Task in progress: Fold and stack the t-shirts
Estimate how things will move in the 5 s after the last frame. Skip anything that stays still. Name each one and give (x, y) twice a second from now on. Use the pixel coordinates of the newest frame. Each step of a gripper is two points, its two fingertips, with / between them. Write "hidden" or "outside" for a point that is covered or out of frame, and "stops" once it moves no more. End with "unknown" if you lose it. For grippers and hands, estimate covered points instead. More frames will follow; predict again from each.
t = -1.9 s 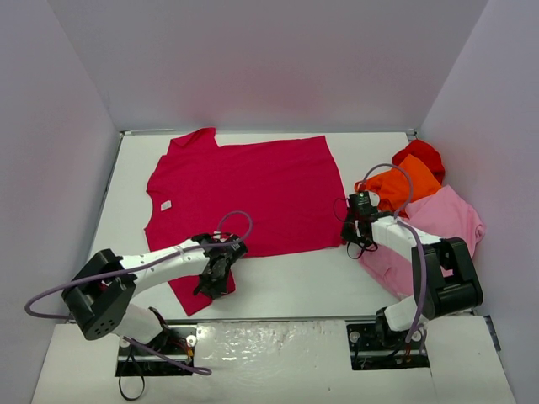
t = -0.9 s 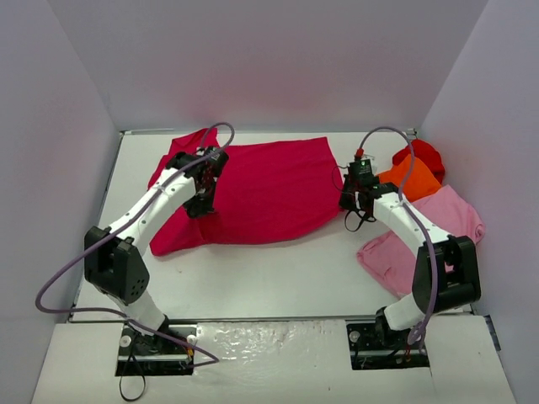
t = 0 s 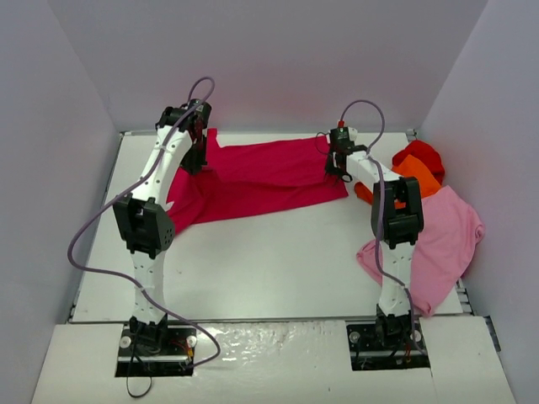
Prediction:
left gripper: (191, 173)/(195, 173) (190, 178)/(193, 178) (190, 179)/(193, 179) (190, 179)/(194, 179) (191, 179)/(194, 179) (192, 178)/(195, 178) (192, 179)/(195, 179) (193, 182)/(196, 182) stops
right gripper: (326, 172)/(329, 173) (330, 166)/(333, 168) (331, 166)/(334, 168) (328, 171)/(331, 173) (326, 178)/(330, 180) (322, 170)/(326, 172) (319, 159)/(323, 161) (325, 176)/(328, 178) (326, 179)/(329, 181) (323, 165)/(326, 167) (325, 162)/(328, 164)

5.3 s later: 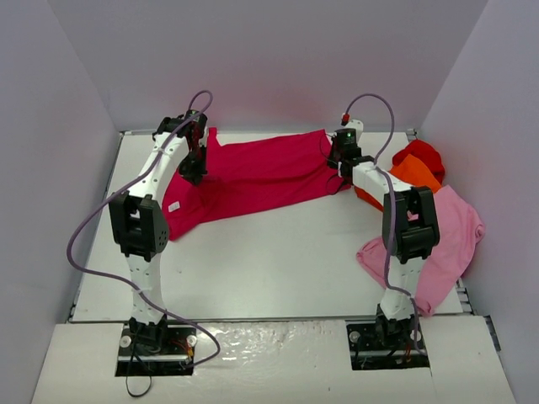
crimson t-shirt: (242, 176) (242, 176) (242, 176) (241, 176) (240, 175) (241, 175) (241, 175) (242, 176) (243, 185) (248, 198) (255, 210)
left gripper: (195, 185)/(198, 185) (195, 184)/(198, 184) (195, 183)/(198, 183) (195, 185)/(198, 185) (194, 186)/(197, 186) (192, 182)/(196, 182) (193, 182)/(196, 182) (196, 185)/(199, 185) (195, 195)/(198, 195) (189, 203)/(193, 203) (183, 211)/(187, 211)
right gripper: (328, 165)/(331, 167) (321, 161)/(325, 163) (316, 168)/(319, 170) (310, 171)/(314, 172) (307, 165)/(310, 167) (319, 155)/(323, 157) (284, 173)/(288, 175) (272, 190)/(276, 192) (271, 210)/(275, 211) (281, 231)/(285, 232) (293, 253)/(297, 254)

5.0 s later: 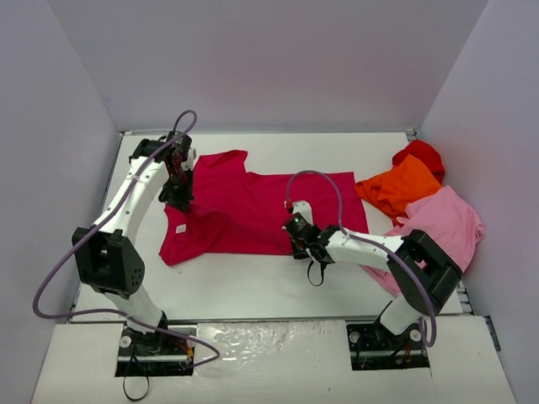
left gripper: (183, 211)/(186, 211) (184, 209)/(187, 209) (180, 200)/(194, 201) (167, 190)/(202, 193) (129, 179)/(167, 179) (120, 176)/(156, 175) (129, 184)/(162, 184) (138, 193)/(169, 194) (143, 197)/(172, 198) (145, 198)/(174, 200) (147, 199)/(176, 201)
right gripper: (294, 254)/(298, 255) (287, 246)/(292, 247) (273, 224)/(279, 225) (263, 210)/(272, 211) (237, 219)/(245, 219) (222, 222)/(228, 223) (213, 210)/(218, 212) (196, 192)/(200, 195) (199, 179)/(203, 182) (202, 172)/(207, 177) (202, 170)/(208, 176)

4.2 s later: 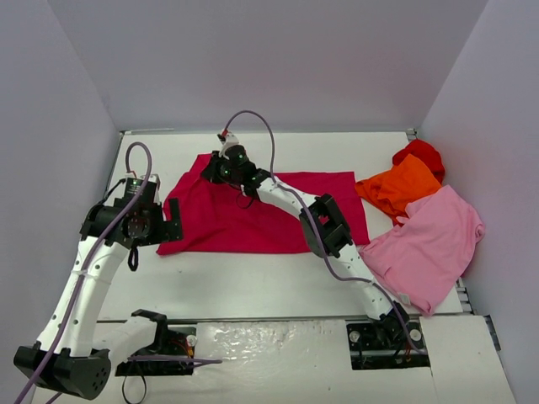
left gripper: (144, 198)/(174, 199) (146, 199)/(175, 200) (148, 200)/(177, 201) (151, 200)/(179, 201) (187, 233)/(201, 236) (202, 230)/(209, 231) (199, 241)/(205, 242) (194, 250)/(200, 251) (184, 245)/(189, 244) (192, 206)/(197, 205) (206, 208)/(211, 208)
right gripper: (202, 174)/(206, 178) (202, 171)/(208, 177) (201, 168)/(209, 176) (212, 173)/(218, 181) (293, 221)/(299, 223) (312, 226)/(317, 227) (325, 225)/(330, 226) (335, 224)/(340, 226) (340, 219)/(345, 221) (312, 200)/(317, 203) (289, 203)/(294, 205)

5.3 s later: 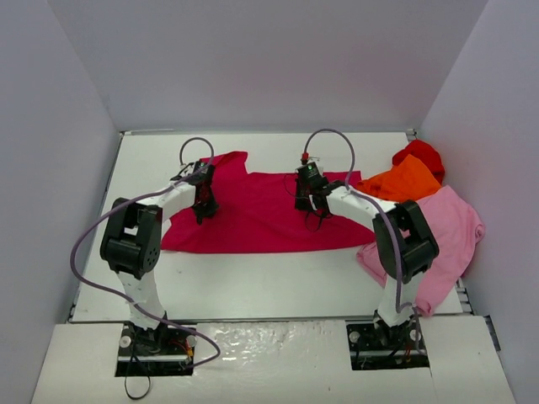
crimson t-shirt: (264, 210) (256, 212) (243, 214) (234, 218) (232, 224) stops
left gripper: (206, 216)/(211, 216) (197, 218)/(202, 217) (185, 221)/(189, 220) (179, 227)/(183, 227) (177, 239)/(181, 239) (154, 225)/(167, 219) (120, 196)/(148, 182) (115, 191)/(146, 176) (142, 183)/(169, 171) (160, 165)/(184, 172) (163, 163)/(187, 183)
right gripper: (296, 208)/(301, 210) (308, 204)/(313, 206) (312, 210)/(317, 212) (309, 219)/(314, 221) (314, 232)/(319, 234) (284, 217)/(291, 219) (232, 187)/(243, 189) (197, 185)/(212, 188) (216, 192)/(230, 195) (275, 182)/(286, 187) (301, 185)/(313, 191)

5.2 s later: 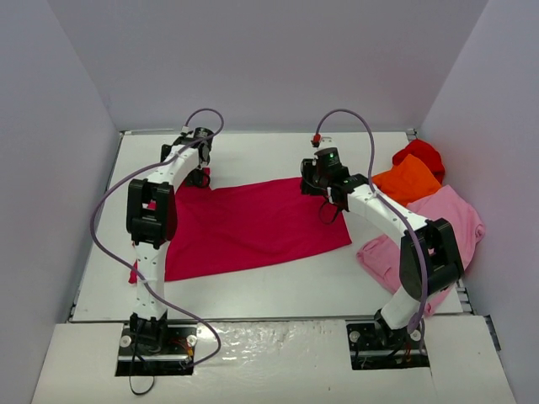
right gripper: (302, 190)/(315, 195) (305, 195)/(316, 199) (310, 197)/(320, 201) (313, 199)/(322, 202) (317, 199)/(325, 201) (322, 198)/(329, 201) (323, 198)/(329, 201) (322, 194)/(328, 197) (321, 188)/(327, 191) (319, 179)/(326, 181) (317, 171)/(324, 173)

